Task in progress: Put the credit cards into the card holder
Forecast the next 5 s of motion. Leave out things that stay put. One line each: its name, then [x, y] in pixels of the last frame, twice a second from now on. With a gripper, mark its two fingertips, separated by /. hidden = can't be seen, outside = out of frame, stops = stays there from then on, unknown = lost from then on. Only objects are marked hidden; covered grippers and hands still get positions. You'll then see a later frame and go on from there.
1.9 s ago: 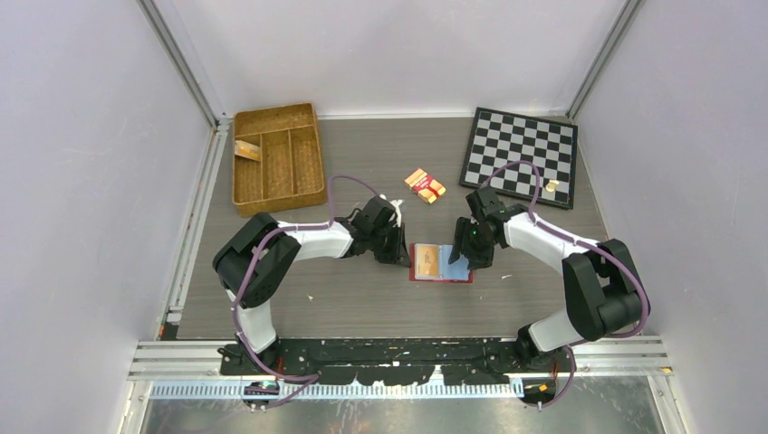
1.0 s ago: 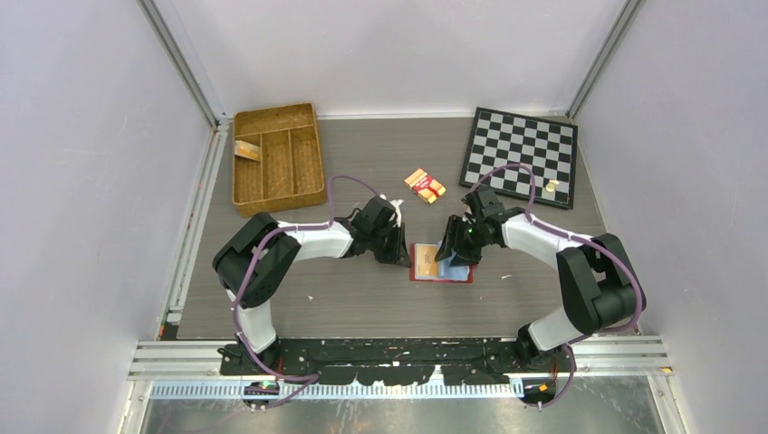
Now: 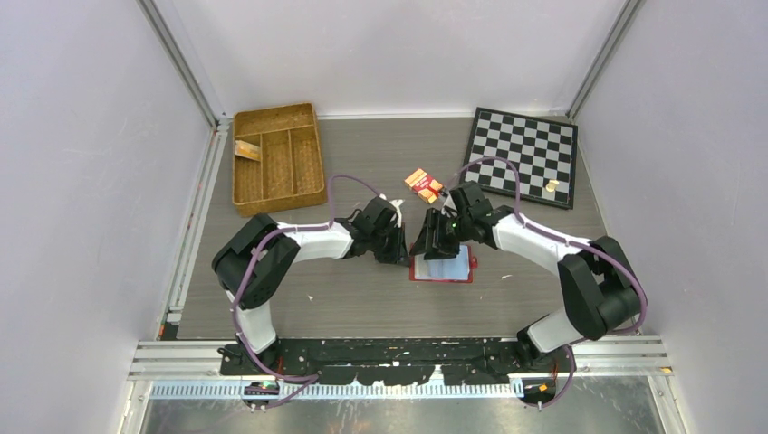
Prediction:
orange credit card: [247, 150] [247, 150] [247, 150] [247, 150] [247, 150] [247, 151] [244, 151] [238, 152] [234, 152] [232, 153] [241, 159]
robot's left gripper: [409, 262]/[409, 262] [386, 249]/[399, 250] [297, 178]/[326, 174] [229, 175]/[253, 163] [224, 153]/[247, 143] [229, 157]/[250, 150] [224, 158]/[240, 152] [214, 159]/[230, 152] [215, 152]/[221, 150] [220, 148]/[221, 148] [222, 149]/[222, 149]
robot's right gripper: [412, 252]/[424, 256] [435, 236]/[454, 242] [450, 227]/[474, 233] [455, 228]/[480, 234] [455, 229]/[480, 236] [459, 230]/[484, 239] [458, 229]/[483, 239] [458, 229]/[483, 239] [458, 230]/[483, 239] [458, 230]/[482, 239] [452, 230]/[476, 237]

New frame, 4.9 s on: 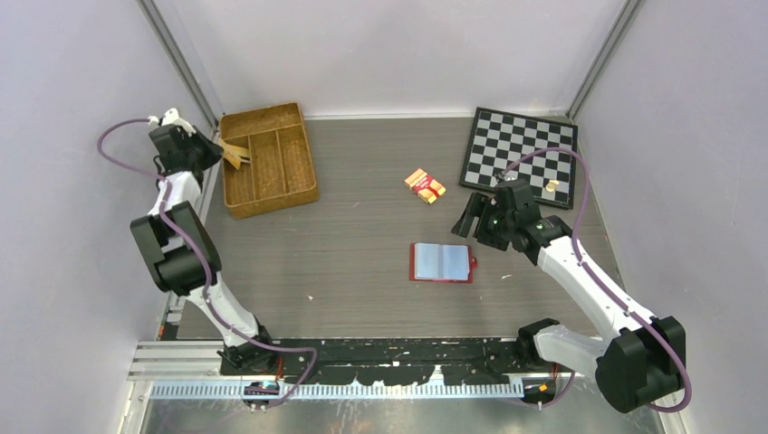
orange credit card: [229, 153] [270, 174] [386, 216] [408, 226] [417, 232] [431, 247] [448, 265] stops
robot's left gripper: [220, 149]/[220, 148] [259, 170]/[259, 170] [378, 206]/[378, 206] [401, 215]/[401, 215] [406, 224]/[406, 224] [399, 242]/[413, 244] [404, 258]/[420, 259] [404, 258]/[420, 259] [407, 254]/[420, 255] [412, 249]/[419, 250] [414, 246]/[419, 247]
robot's right gripper: [454, 230]/[478, 238] [437, 230]/[457, 235] [423, 232]/[438, 236] [418, 238]/[428, 240] [419, 233]/[419, 233] [445, 244]/[445, 244] [451, 261]/[451, 261] stops

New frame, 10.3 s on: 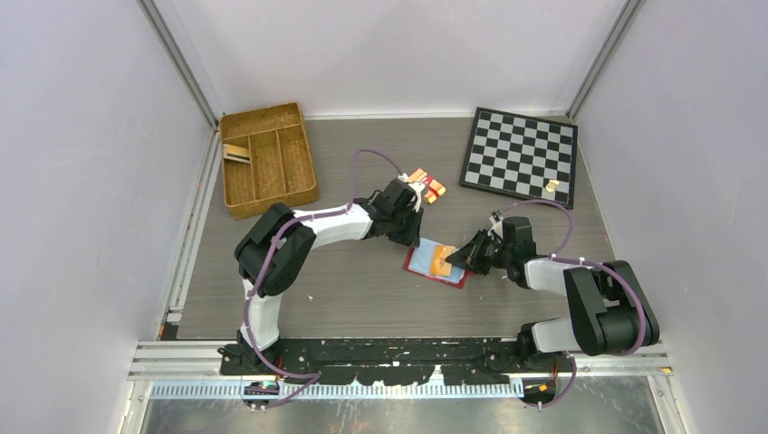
orange credit card: [443, 260] [442, 259] [439, 260] [437, 261] [434, 263] [433, 263] [427, 261] stops
robot's left gripper: [413, 243]/[418, 244] [413, 243]/[418, 244] [414, 243]/[418, 244] [411, 245]/[417, 247] [401, 252]/[414, 255] [406, 260]/[411, 261] stops
robot's right gripper: [448, 260]/[448, 260] [447, 259]/[447, 259] [443, 258]/[443, 258] [439, 257]/[441, 259] [446, 261]/[455, 266] [436, 264]/[444, 269] [429, 264]/[436, 267] [424, 263]/[431, 265] [440, 253]/[451, 257] [453, 257]/[464, 262] [454, 262]/[464, 266]

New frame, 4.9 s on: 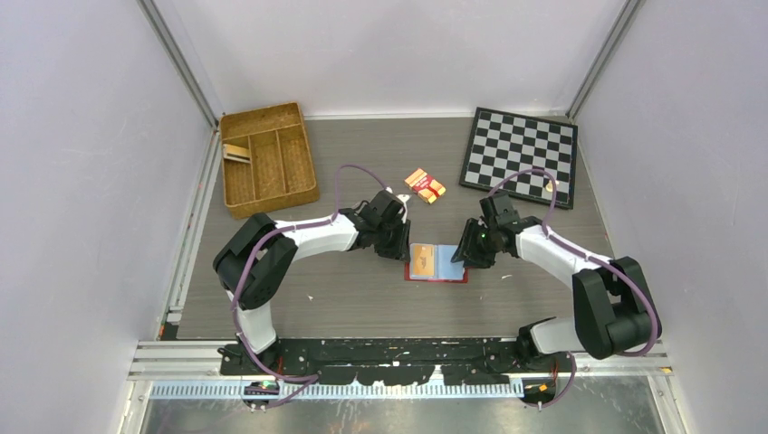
red card holder with clear sleeves: [437, 264] [437, 264] [437, 264] [436, 263] [436, 263] [438, 263] [442, 263] [449, 263] [458, 263] stops
orange credit card: [422, 260] [422, 260] [422, 260] [422, 260] [422, 260] [425, 260] [429, 261] [437, 262] [446, 263] stops
robot's right gripper: [453, 260]/[464, 264] [453, 261]/[462, 264] [451, 258]/[457, 261] [442, 254]/[448, 257] [433, 258]/[441, 262] [431, 259]/[442, 263] [449, 262]/[455, 264] [458, 261]/[470, 265] [469, 261]/[485, 265] [475, 261]/[494, 265] [464, 259]/[488, 264]

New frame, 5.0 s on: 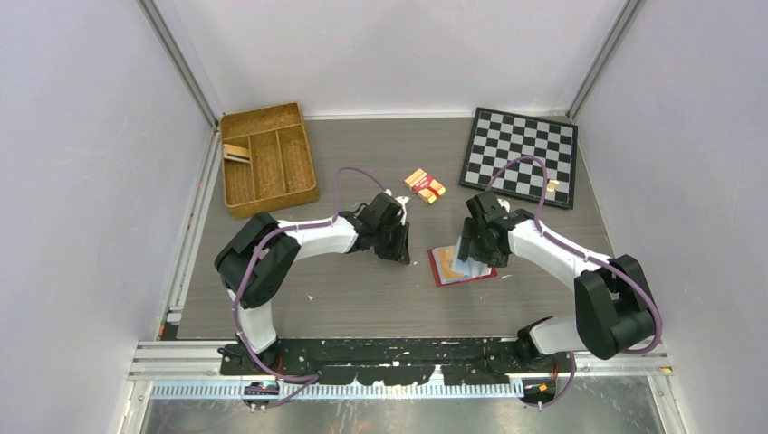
robot's left gripper: [405, 259]/[409, 260] [405, 260]/[409, 260] [405, 259]/[409, 260] [410, 258]/[413, 258] [417, 254]/[420, 255] [414, 253]/[419, 253] [366, 218]/[388, 221] [252, 178]/[274, 168] [222, 175]/[241, 163] [218, 160]/[238, 150] [222, 164]/[238, 156]
robot's right gripper: [465, 259]/[488, 264] [472, 259]/[496, 264] [479, 260]/[502, 267] [469, 258]/[491, 266] [457, 257]/[480, 265] [458, 260]/[483, 267] [466, 241]/[494, 250] [467, 223]/[494, 231] [465, 226]/[492, 233] [457, 225]/[483, 232] [454, 225]/[480, 232]

